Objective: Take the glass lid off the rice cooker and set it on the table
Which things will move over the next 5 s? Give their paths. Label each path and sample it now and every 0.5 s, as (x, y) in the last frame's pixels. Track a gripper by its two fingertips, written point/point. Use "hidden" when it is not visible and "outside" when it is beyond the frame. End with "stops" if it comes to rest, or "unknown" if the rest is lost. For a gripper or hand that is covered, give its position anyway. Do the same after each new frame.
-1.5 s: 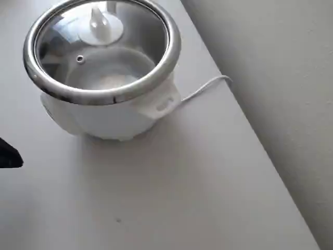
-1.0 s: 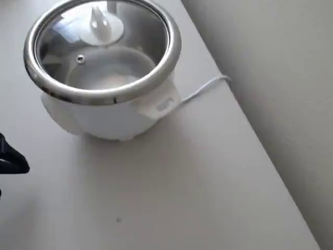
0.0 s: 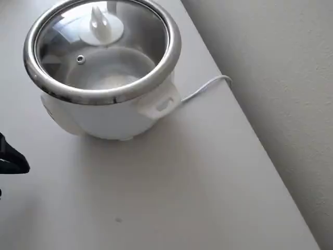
glass lid with white handle: (102, 43) (102, 43) (102, 43) (102, 43) (102, 43) (102, 43) (102, 43) (102, 43) (102, 43) (103, 40) (98, 65)
black robot gripper: (29, 167)/(28, 171) outside outside outside (21, 0)/(27, 3) (52, 0)/(57, 7) (80, 0)/(85, 10) (92, 0)/(97, 11) (104, 0)/(109, 12) (109, 3)/(110, 10) (103, 34)/(101, 39)

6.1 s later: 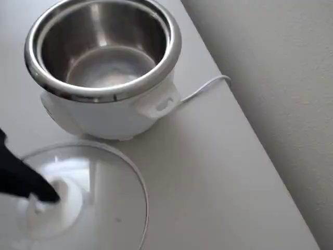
glass lid with white handle: (68, 212) (72, 206) (77, 203) (84, 208) (88, 211) stops
black robot gripper: (59, 198)/(55, 202) (70, 194)/(68, 198) (81, 192)/(79, 196) (88, 196)/(85, 199) (78, 188)/(75, 191) (44, 162)/(42, 165) (24, 149)/(23, 152) (25, 156)/(23, 159) (25, 163)/(24, 166) stops

